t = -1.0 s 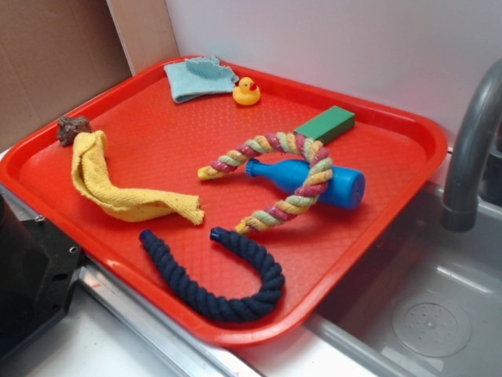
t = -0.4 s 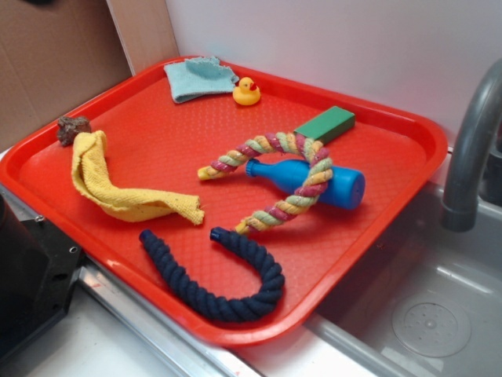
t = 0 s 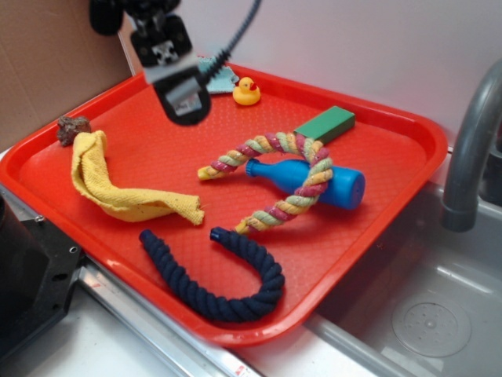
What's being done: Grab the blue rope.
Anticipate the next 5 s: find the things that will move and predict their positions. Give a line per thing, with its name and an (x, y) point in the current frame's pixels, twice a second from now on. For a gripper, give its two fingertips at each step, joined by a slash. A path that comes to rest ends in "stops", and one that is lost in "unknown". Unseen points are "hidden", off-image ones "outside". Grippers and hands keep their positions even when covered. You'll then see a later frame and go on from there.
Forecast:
dark blue rope: (219, 279) (219, 279) (219, 279) (219, 279) (220, 283) (220, 284) (220, 284) (233, 282) (244, 281) (217, 281) (217, 281)
multicolored rope: (278, 178) (278, 178) (278, 178) (278, 179) (293, 204) (293, 204) (293, 204) (299, 203) (308, 206) (292, 218) (292, 218)
blue plastic bottle: (312, 182) (312, 182) (312, 182) (312, 182) (323, 187) (323, 187) (323, 187) (326, 185) (334, 185) (332, 192) (332, 192)
robot's right gripper: (190, 67)/(208, 109) (193, 68)/(210, 111) (251, 126)/(232, 187) (295, 194)/(259, 249) (322, 245)/(279, 303) (270, 236)/(229, 299) (268, 236)/(229, 296) (290, 264)/(262, 307) (287, 270)/(275, 289) (167, 218)/(163, 233) (192, 215)/(190, 255)

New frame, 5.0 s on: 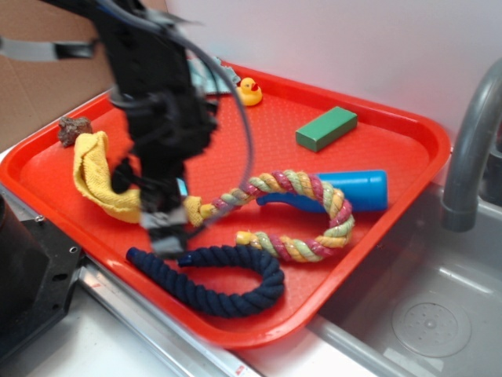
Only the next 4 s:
dark blue rope: (217, 281) (218, 282) (224, 281) (217, 275) (216, 274) (216, 275) (215, 271) (214, 266) (213, 260)
multicolored rope: (292, 218) (292, 220) (299, 218) (301, 217) (301, 217) (303, 216) (313, 211) (324, 205) (336, 200)
blue plastic bottle: (332, 192) (335, 190) (349, 181) (351, 178) (351, 177) (356, 174) (366, 164) (377, 153) (388, 141)
yellow cloth: (125, 190) (125, 191) (129, 192) (125, 190) (126, 189) (129, 190) (133, 187) (138, 184) (144, 180)
robot's right gripper: (192, 215)/(190, 255) (225, 235)/(225, 288) (240, 247)/(245, 289) (210, 244)/(211, 267) (185, 207)/(185, 240) (226, 229)/(224, 280) (268, 231)/(263, 282) (271, 239)/(267, 272) (212, 216)/(212, 236)

